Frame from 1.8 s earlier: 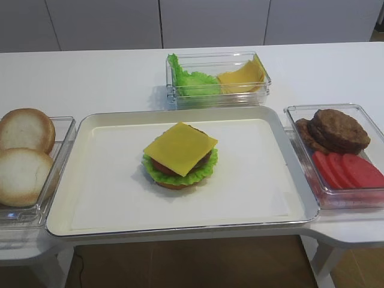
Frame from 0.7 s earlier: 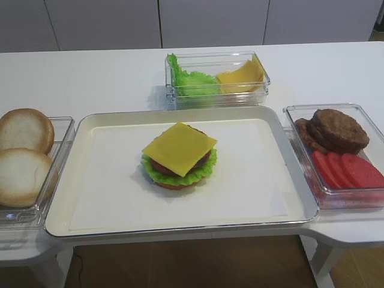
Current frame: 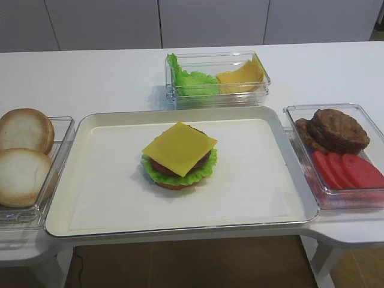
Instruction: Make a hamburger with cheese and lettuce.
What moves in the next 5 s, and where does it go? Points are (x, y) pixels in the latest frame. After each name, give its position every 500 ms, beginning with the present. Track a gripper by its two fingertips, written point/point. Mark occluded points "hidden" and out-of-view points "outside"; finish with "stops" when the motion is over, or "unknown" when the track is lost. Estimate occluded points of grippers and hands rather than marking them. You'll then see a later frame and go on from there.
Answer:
sesame top bun: (23, 177) (23, 177) (23, 177) (23, 177) (23, 177) (23, 177) (23, 174) hidden (0, 119) (32, 110) (112, 111)
robot's left gripper: outside outside outside outside outside outside outside outside outside outside (77, 79)/(89, 88)

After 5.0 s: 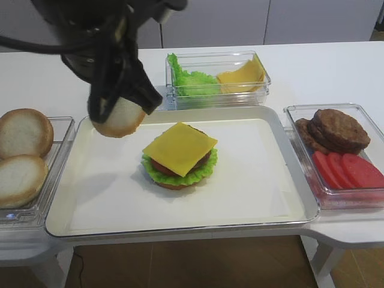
sesame top bun: (119, 112) (139, 112) (160, 112) (161, 116) (163, 119) (163, 119) (163, 119) (165, 119) (167, 122) (170, 126) (173, 129)
robot's left gripper: (86, 80)/(97, 89) (145, 87)/(154, 98) (161, 86)/(167, 97) (163, 88)/(170, 99) (166, 93)/(172, 104) (166, 94)/(172, 104) (165, 93)/(172, 105) (165, 93)/(174, 107) (168, 95)/(178, 111) (176, 102)/(186, 117) (175, 111)/(188, 130)

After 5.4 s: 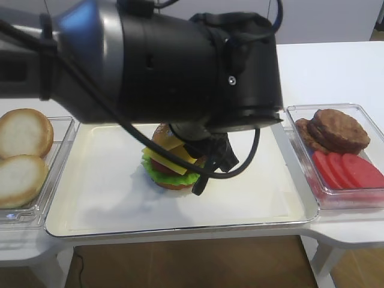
sesame top bun: (175, 132) (176, 134) (177, 136) (176, 138) (173, 137) stops
robot's left gripper: (176, 117)/(190, 136) (179, 118)/(196, 140) (177, 119)/(198, 143) (176, 122)/(197, 146) (172, 119)/(198, 147) (168, 120)/(194, 147) (171, 107)/(199, 133) (134, 85)/(167, 108) (80, 75)/(112, 87) (9, 54)/(42, 58) outside

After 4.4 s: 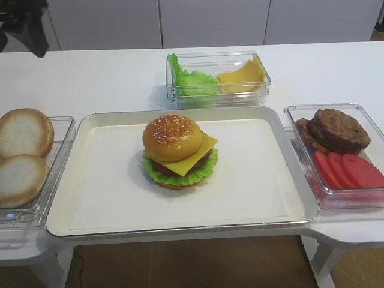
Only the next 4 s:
robot's left gripper: (26, 58)/(59, 63) outside outside stops

